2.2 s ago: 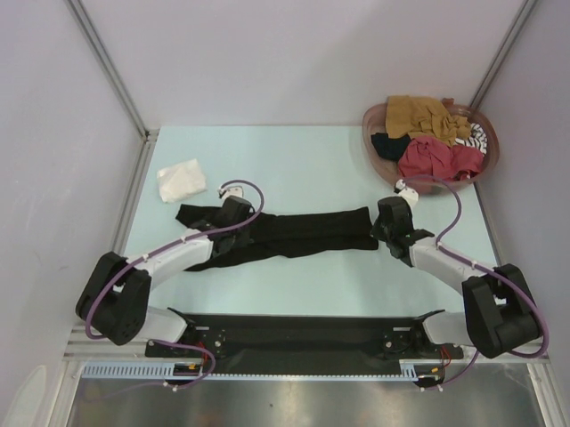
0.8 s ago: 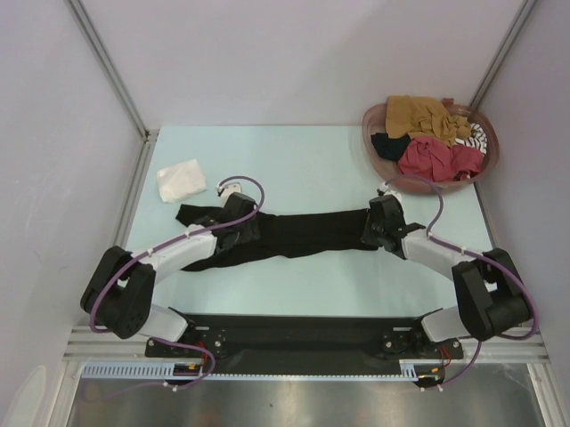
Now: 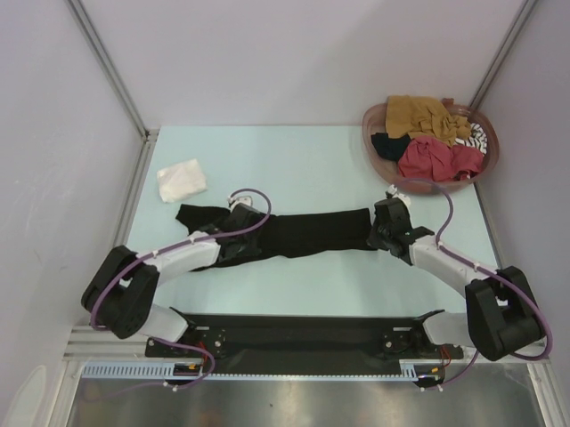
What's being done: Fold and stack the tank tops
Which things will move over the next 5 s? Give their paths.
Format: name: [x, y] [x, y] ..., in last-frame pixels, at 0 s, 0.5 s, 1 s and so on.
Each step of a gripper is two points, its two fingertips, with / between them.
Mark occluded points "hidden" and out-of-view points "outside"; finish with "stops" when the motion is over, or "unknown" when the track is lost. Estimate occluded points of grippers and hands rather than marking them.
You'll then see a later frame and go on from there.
black tank top: [271, 234] [271, 234] [271, 234] [271, 234] [272, 236] [272, 239] [274, 242] [280, 241] [281, 232] [279, 219] [278, 212]
left gripper: [248, 254]/[260, 248] [241, 266]/[257, 261] [207, 274]/[224, 260] [203, 269]/[220, 253] [205, 243]/[218, 229] [222, 210]/[229, 202] [225, 201]/[233, 195] [244, 189]/[251, 185] [272, 174]/[279, 170] [287, 159]/[294, 155] [276, 136]/[286, 126]
right gripper: [370, 235]/[369, 246] [364, 222]/[363, 232] [369, 215]/[363, 230] [371, 224]/[365, 237] [361, 247]/[357, 258] [340, 276]/[338, 287] [330, 282]/[330, 294] [320, 289]/[322, 300] [284, 291]/[288, 304] [257, 287]/[259, 300] [269, 283]/[272, 299]

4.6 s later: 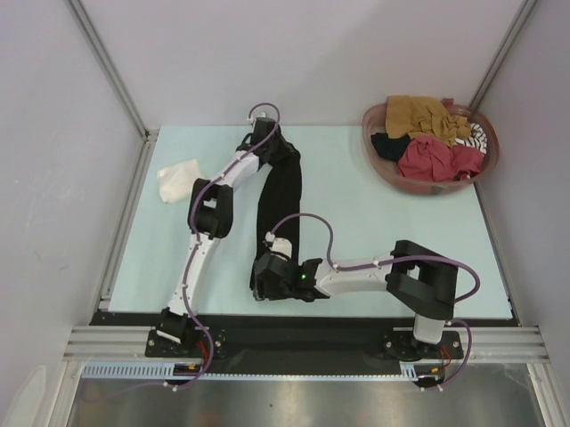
left gripper: [289, 157]/[295, 153] [274, 132]/[285, 122] [250, 99]/[260, 87] [246, 158]/[258, 146] [250, 234]/[261, 222] [246, 270]/[257, 260] [254, 286]/[268, 278] [255, 292]/[268, 284] [254, 292]/[261, 287] [254, 293]/[258, 290] [255, 297]/[258, 294]
right gripper: [255, 286]/[257, 299] [271, 282]/[274, 300] [298, 261]/[301, 275] [302, 260]/[302, 271] [301, 264]/[299, 275] [298, 275]/[297, 284] [302, 280]/[299, 291] [305, 282]/[302, 291] [306, 283]/[304, 289] [307, 285]/[306, 289] [311, 287]/[310, 291]

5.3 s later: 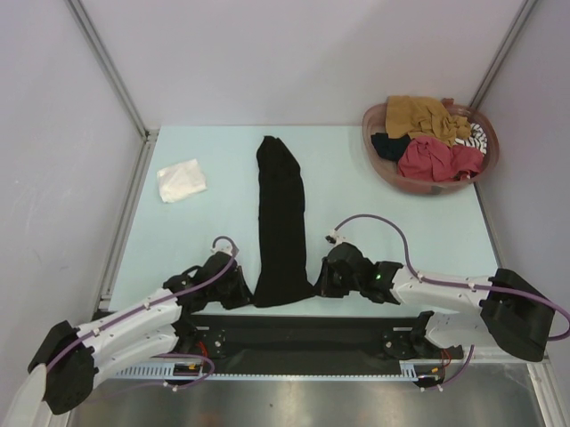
black tank top: [282, 225] [282, 215] [281, 205] [281, 198] [281, 195] stops
left gripper: [251, 303]/[254, 301] [255, 282]/[258, 280] [256, 253]/[259, 250] [256, 226]/[259, 223] [257, 211]/[260, 209] [257, 200]/[260, 197] [258, 193]/[262, 189] [259, 194]/[265, 189] [255, 197]/[268, 190] [267, 227]/[283, 221] [263, 232]/[279, 227]
right gripper: [315, 287]/[315, 292] [311, 267]/[311, 272] [308, 241]/[308, 246] [306, 216]/[306, 220] [306, 200]/[306, 204] [305, 189]/[305, 194] [305, 185]/[305, 189] [304, 185]/[305, 190] [299, 191]/[309, 197] [292, 218]/[305, 221] [299, 223]/[310, 227]

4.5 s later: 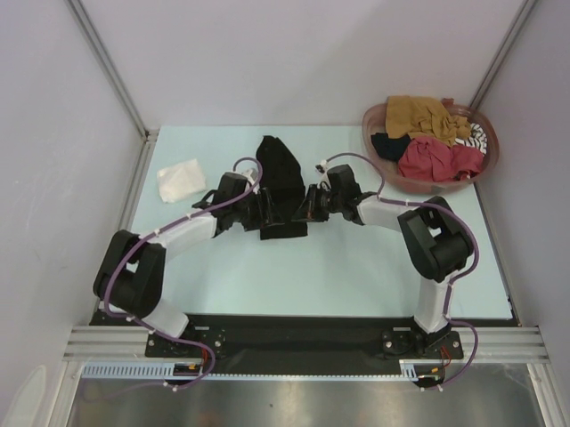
black tank top: [281, 190] [281, 191] [281, 191] [281, 191] [281, 191] [281, 191] [281, 194] [282, 210] [288, 224] [290, 226] [290, 208]
left gripper: [268, 228]/[284, 222] [263, 233]/[278, 227] [259, 238]/[273, 233] [260, 246]/[269, 242] [260, 243]/[266, 239] [262, 242]/[266, 239] [262, 245]/[265, 242] [260, 260]/[264, 258] [259, 272]/[263, 269] [262, 270]/[265, 267] [262, 227]/[265, 223]
right gripper: [291, 219]/[305, 222] [300, 223]/[310, 227] [306, 228]/[314, 233] [306, 233]/[310, 240] [304, 232]/[307, 239] [305, 233]/[307, 238] [308, 235]/[309, 239] [311, 251]/[313, 256] [317, 261]/[319, 266] [319, 259]/[321, 263] [316, 211]/[318, 216]

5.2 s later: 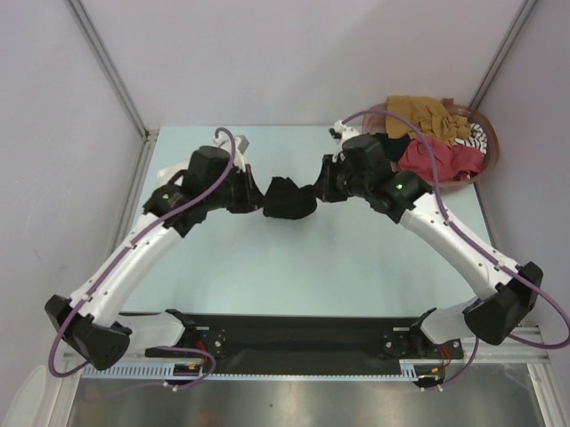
black tank top: [289, 199] [290, 232] [300, 205] [288, 158] [297, 224] [300, 246] [299, 237] [299, 231] [299, 225] [298, 219] [297, 216]
left gripper: [262, 206]/[265, 203] [245, 195]/[247, 190] [259, 161]/[261, 158] [263, 144]/[264, 140] [270, 256]/[272, 253] [273, 290]/[276, 287] [273, 266]/[276, 262] [269, 242]/[272, 239] [265, 219]/[269, 215] [260, 207]/[266, 203] [259, 202]/[268, 197]
right gripper: [314, 189]/[316, 193] [322, 182]/[323, 187] [320, 143]/[321, 147] [324, 132]/[325, 137] [331, 241]/[332, 245] [332, 278]/[333, 283] [327, 242]/[329, 247] [320, 217]/[321, 221] [313, 192]/[314, 196] [305, 180]/[308, 183] [297, 181]/[307, 184]

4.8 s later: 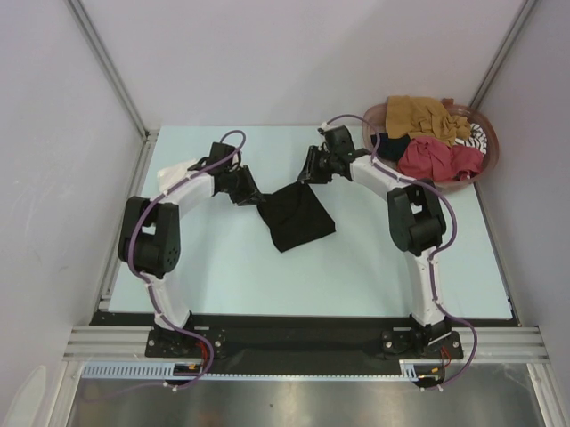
left gripper: [256, 204]/[265, 199] [263, 197]/[274, 192] [266, 196]/[276, 190] [261, 200]/[269, 194] [260, 193]/[270, 187] [277, 189]/[288, 184] [286, 194]/[298, 189] [286, 193]/[299, 189] [280, 187]/[295, 182] [265, 186]/[283, 182] [261, 192]/[273, 190]
right gripper: [297, 180]/[306, 183] [297, 183]/[307, 186] [297, 185]/[307, 188] [300, 184]/[309, 189] [294, 191]/[306, 193] [286, 220]/[302, 219] [287, 236]/[302, 235] [285, 242]/[301, 240] [287, 248]/[301, 246] [296, 250]/[307, 249] [306, 250]/[314, 252]

